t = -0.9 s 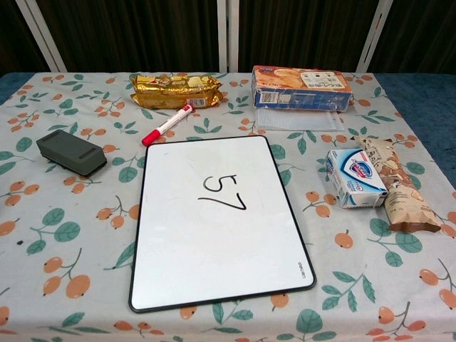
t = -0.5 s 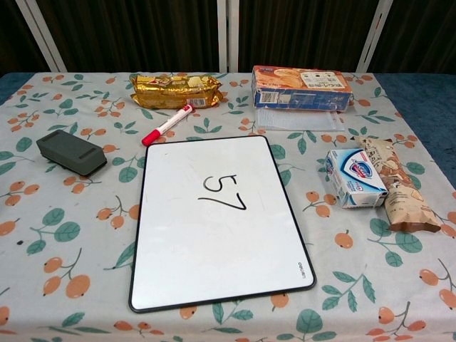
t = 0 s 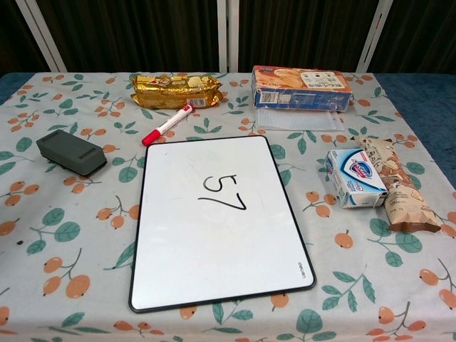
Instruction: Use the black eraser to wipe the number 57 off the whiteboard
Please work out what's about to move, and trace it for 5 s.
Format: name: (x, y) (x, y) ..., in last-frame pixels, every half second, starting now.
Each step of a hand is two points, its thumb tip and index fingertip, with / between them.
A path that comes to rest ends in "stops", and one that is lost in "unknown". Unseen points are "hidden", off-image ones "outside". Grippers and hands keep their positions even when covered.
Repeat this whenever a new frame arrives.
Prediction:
black eraser: (71, 152) (71, 152) (71, 152) (72, 152) (72, 152) (73, 152) (73, 152) (76, 134) (108, 148) (161, 184) (187, 204)
five-fingered robot hand: outside (27, 153)/(90, 82) (54, 162)/(103, 115) (68, 163)/(103, 135) (71, 162)/(97, 143) (72, 161)/(94, 145) (72, 161)/(93, 145) (74, 144)/(93, 124) (103, 162)/(126, 136) (155, 201)/(183, 172) (182, 221)/(209, 191)

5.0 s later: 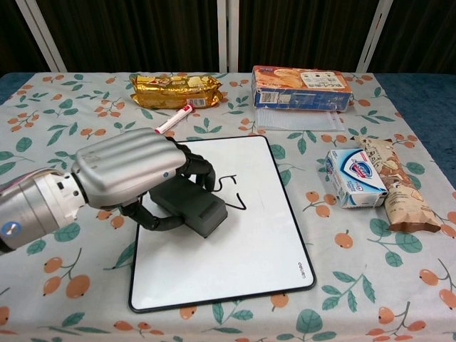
black eraser: (187, 204) (198, 204) (209, 197) (215, 189) (212, 167) (210, 158) (223, 186) (222, 216) (144, 130) (33, 124) (43, 158)
five-fingered robot hand: (182, 221)/(209, 191) (195, 221)/(220, 192) (207, 214)/(232, 186) (214, 204)/(236, 176) (213, 181)/(232, 154) (212, 173)/(229, 146) (222, 201)/(243, 174) (219, 233)/(245, 204) (144, 148)/(165, 120) (30, 142)/(49, 109) (44, 172)/(61, 145)

